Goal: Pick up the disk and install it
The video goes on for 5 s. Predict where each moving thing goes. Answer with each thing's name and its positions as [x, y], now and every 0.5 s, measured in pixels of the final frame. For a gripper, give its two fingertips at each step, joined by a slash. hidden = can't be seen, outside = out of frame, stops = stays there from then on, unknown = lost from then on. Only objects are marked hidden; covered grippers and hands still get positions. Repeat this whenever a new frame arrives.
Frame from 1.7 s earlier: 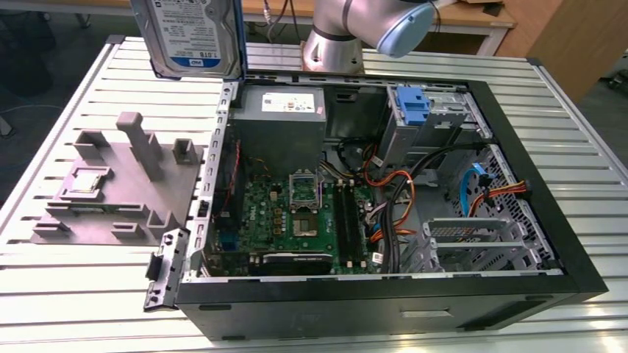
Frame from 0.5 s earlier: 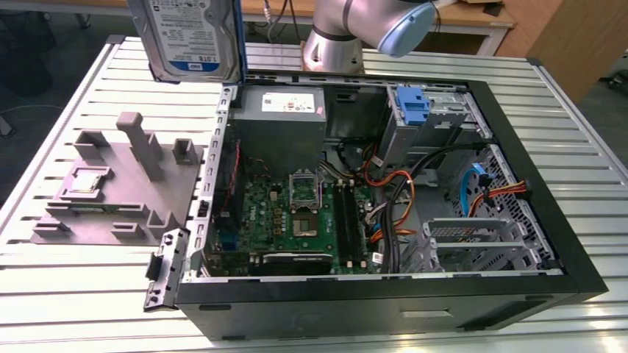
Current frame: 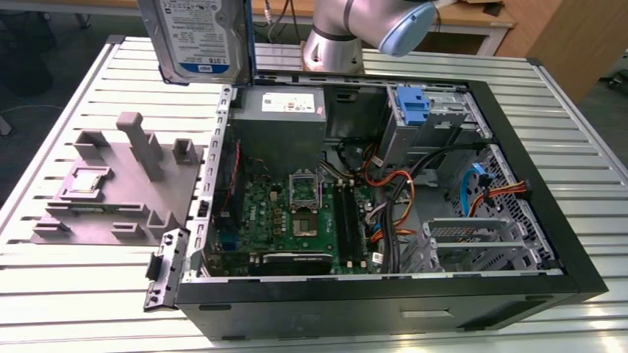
hard disk in blue caddy: [196, 30] [197, 35] [196, 40] [207, 42] [212, 46] [214, 49] [222, 51] [228, 52] [232, 53] stops
gripper: outside outside/[150, 3] outside/[149, 11] outside/[163, 13] [175, 3]/[168, 17] [175, 10]/[168, 24] [184, 13]/[177, 28] [192, 14]/[186, 29] stops

